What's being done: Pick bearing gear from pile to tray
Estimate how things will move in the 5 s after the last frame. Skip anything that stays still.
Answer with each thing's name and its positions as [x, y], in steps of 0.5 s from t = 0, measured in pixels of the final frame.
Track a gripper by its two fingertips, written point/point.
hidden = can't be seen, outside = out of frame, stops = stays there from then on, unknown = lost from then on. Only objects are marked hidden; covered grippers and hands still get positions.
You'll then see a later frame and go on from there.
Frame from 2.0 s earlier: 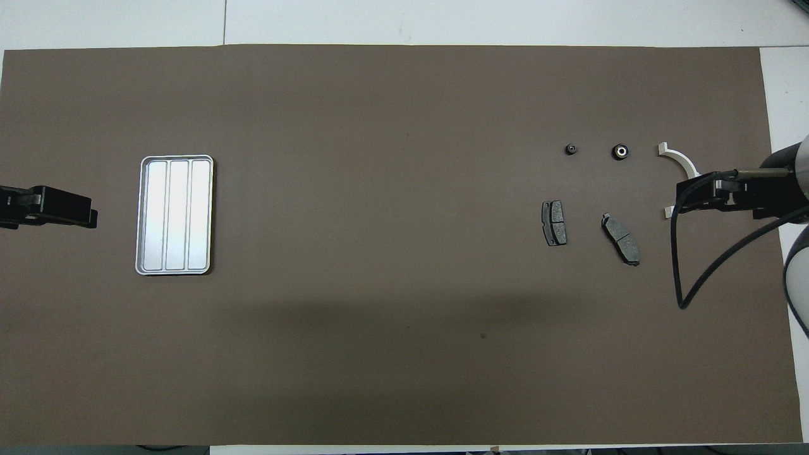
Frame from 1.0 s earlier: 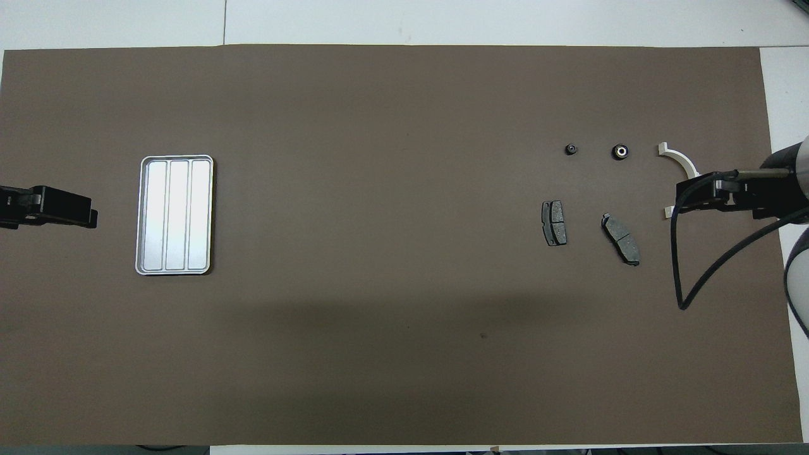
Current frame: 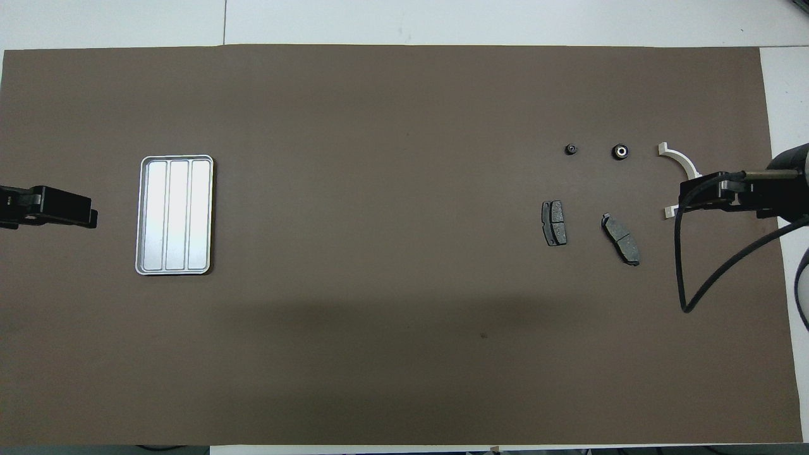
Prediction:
robot's right gripper: [759, 209]/[685, 203] [758, 209]/[685, 203] [768, 209]/[694, 202] [769, 199]/[696, 191] [766, 199]/[693, 192] [760, 203]/[689, 196] [754, 201]/[683, 194] [717, 184]/[655, 177] [670, 171]/[618, 159] [651, 170]/[602, 158] [626, 158]/[580, 146]

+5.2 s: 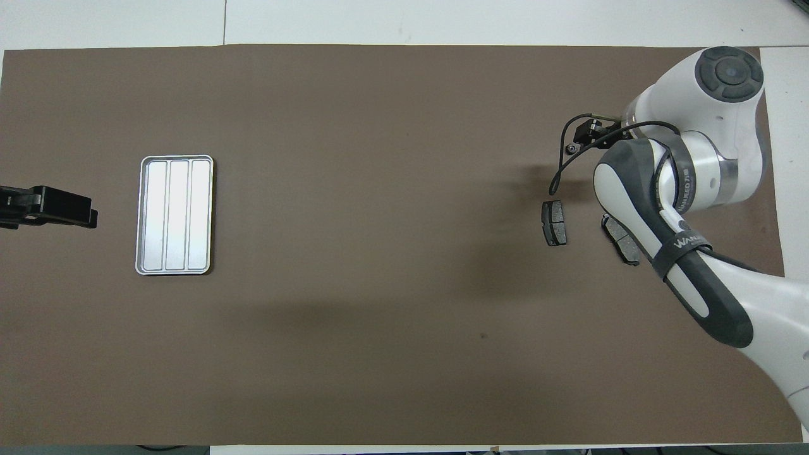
robot's right gripper: [614, 161]/[570, 146] [600, 160]/[559, 144] [597, 152]/[557, 135] [595, 151]/[555, 134] [593, 153]/[553, 136] [592, 154]/[553, 137] [587, 154]/[555, 141] [582, 151]/[559, 141] [575, 148]/[565, 144] [576, 148]/[566, 144] [585, 146]/[574, 142]

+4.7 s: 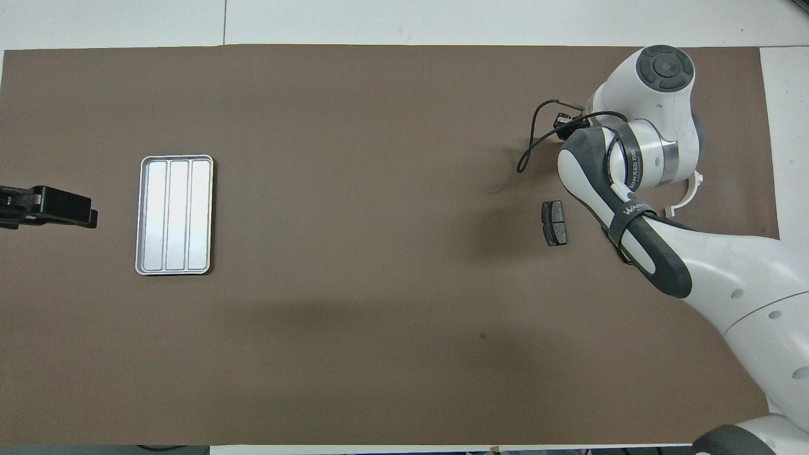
robot's right gripper: [578, 148]/[568, 144] [592, 145]/[581, 141] [561, 154]/[548, 149] [485, 178]/[473, 171] [435, 182]/[424, 174] [404, 197]/[394, 190] [391, 205]/[382, 198] [400, 215]/[391, 209] [400, 217]/[391, 211] [408, 222]/[384, 206] [423, 225]/[386, 201]

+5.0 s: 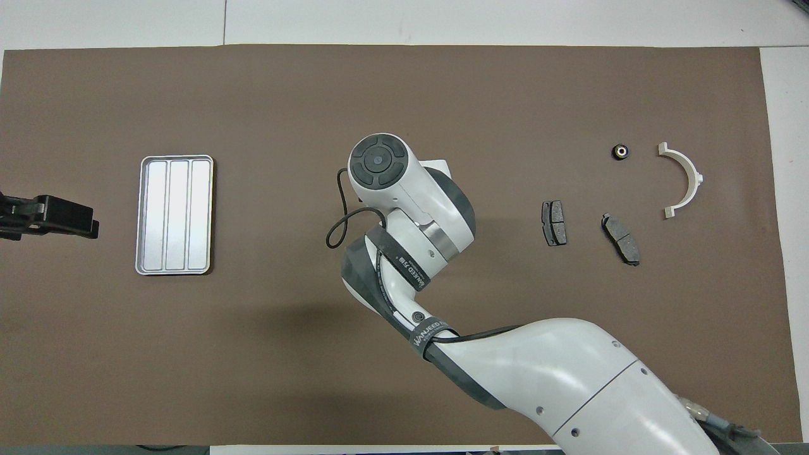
robot's left gripper: [88, 229]/[15, 232] [92, 233]/[20, 235] [131, 248]/[62, 254] [243, 236]/[180, 245] [346, 219]/[294, 229] [393, 207]/[346, 219] [402, 197]/[357, 208] [406, 199]/[362, 210] [411, 210]/[367, 219] stops
robot's right gripper: [423, 225]/[386, 201] [461, 187]/[422, 159] [529, 148]/[482, 126] [596, 122]/[544, 109] [637, 113]/[584, 106] [678, 110]/[624, 107] [688, 117]/[637, 113] [681, 141]/[635, 132] [658, 160]/[617, 147] [641, 162]/[601, 147] [634, 162]/[596, 147]

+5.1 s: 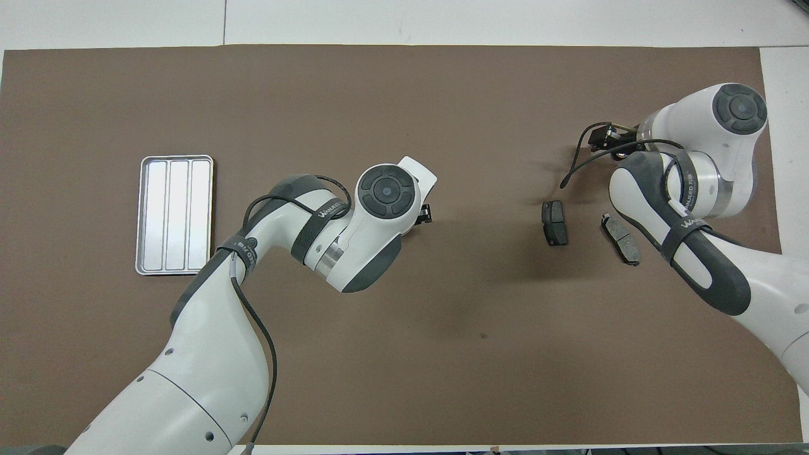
small black bearing gear: hidden hidden hidden hidden [137, 186] [147, 211] [157, 231] [167, 239] [177, 242] stops
robot's left gripper: [409, 215]/[368, 221] [399, 216]/[376, 219] [390, 211]/[380, 213] [345, 179]/[334, 181] [166, 178]/[151, 176] [141, 202]/[128, 200] [158, 229]/[146, 227] [167, 235]/[156, 233] [176, 236]/[165, 233] stops
robot's right gripper: [634, 162]/[596, 147] [627, 158]/[602, 148] [621, 154]/[606, 148] [629, 151]/[613, 145] [640, 136]/[622, 131] [568, 145]/[549, 139] [472, 182]/[455, 172] [423, 209]/[408, 199] [392, 230]/[378, 221] [384, 236]/[371, 228] [385, 238]/[371, 229]

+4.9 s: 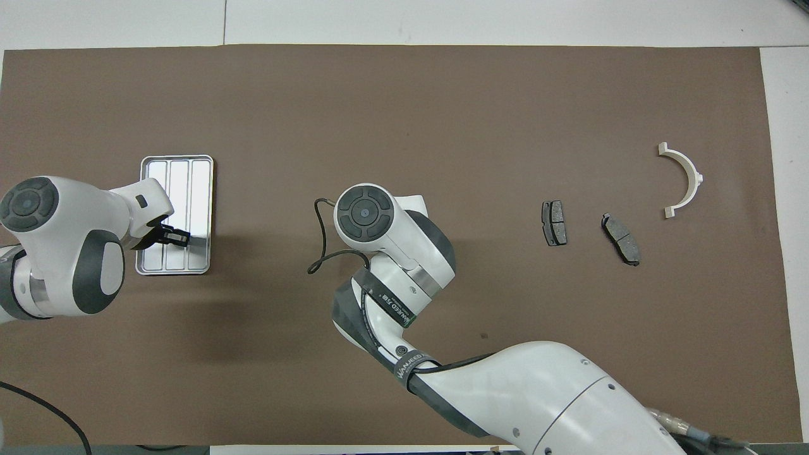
robot's left gripper: [180, 236]/[170, 234] [187, 237]/[160, 231] [181, 221]/[134, 214] [267, 214]/[217, 217] [365, 220]/[313, 230] [395, 225]/[350, 236] [396, 212]/[352, 223] [391, 210]/[348, 221] [390, 217]/[348, 227] [390, 225]/[350, 234] [381, 227]/[365, 231]
robot's right gripper: [385, 238]/[371, 229] [396, 243]/[366, 220] [417, 215]/[383, 183] [493, 158]/[451, 127] [584, 122]/[532, 107] [662, 105]/[606, 101] [680, 105]/[624, 100] [688, 106]/[633, 100] [692, 106]/[636, 100] [698, 108]/[641, 102] [720, 114]/[660, 111]

